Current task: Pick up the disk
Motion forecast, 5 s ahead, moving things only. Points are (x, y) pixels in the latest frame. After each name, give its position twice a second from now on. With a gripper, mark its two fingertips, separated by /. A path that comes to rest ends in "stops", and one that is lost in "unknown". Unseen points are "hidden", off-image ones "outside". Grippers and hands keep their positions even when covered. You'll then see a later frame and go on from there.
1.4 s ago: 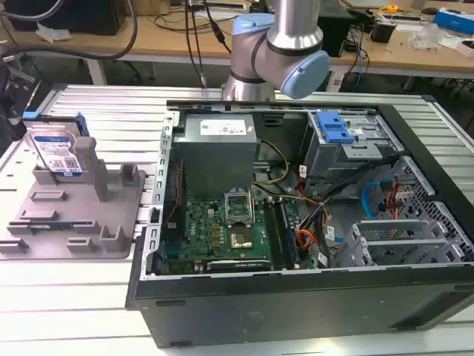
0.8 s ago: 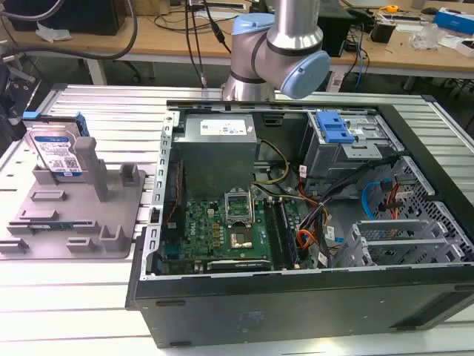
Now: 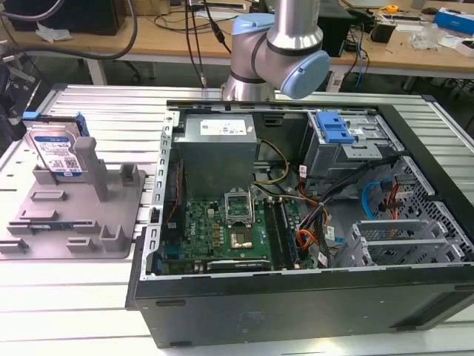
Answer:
black two-finger gripper: (16, 139)/(0, 131) (17, 138)/(0, 133) (17, 138)/(0, 135) (18, 138)/(0, 137) (18, 138)/(0, 139) (20, 137)/(0, 141) (21, 137)/(0, 143) (22, 136)/(0, 145) (23, 135)/(0, 147) (25, 133)/(1, 149) (26, 132)/(1, 151)

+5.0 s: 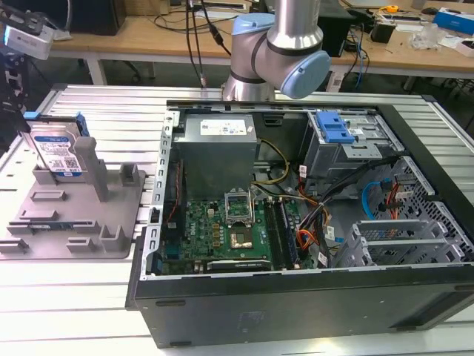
black two-finger gripper: (26, 132)/(1, 151) (25, 131)/(3, 151) (25, 131)/(4, 151) (26, 127)/(8, 147) (28, 122)/(12, 141) (31, 115)/(16, 134) (38, 107)/(22, 124) (39, 102)/(24, 118) (34, 103)/(21, 119) (31, 103)/(19, 120) (30, 105)/(19, 120)

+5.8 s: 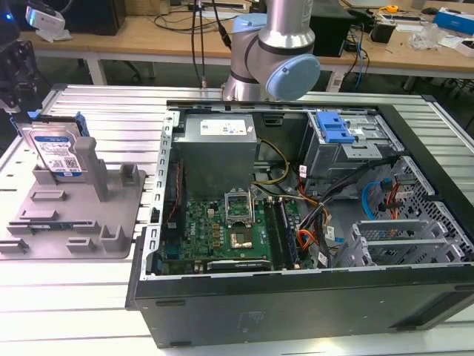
black two-finger gripper: (32, 108)/(22, 123) (34, 111)/(24, 127) (35, 113)/(26, 128) (36, 115)/(26, 130) (36, 116)/(27, 132) (37, 118)/(28, 134) (37, 119)/(28, 135) (38, 121)/(29, 137) (39, 123)/(31, 138) (39, 125)/(32, 139) (37, 129)/(33, 139)

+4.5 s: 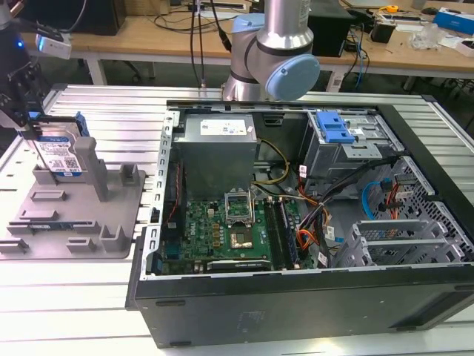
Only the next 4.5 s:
hard disk in blue caddy: (58, 148) (58, 148) (57, 147) (56, 145) (50, 134) (43, 119) (32, 98) (22, 77) (12, 56) (1, 36)
black two-finger gripper: (39, 125)/(32, 139) (37, 129)/(33, 139) (36, 130)/(33, 138) (34, 128)/(31, 135) (27, 115)/(24, 122) (23, 108)/(19, 115) outside outside outside outside

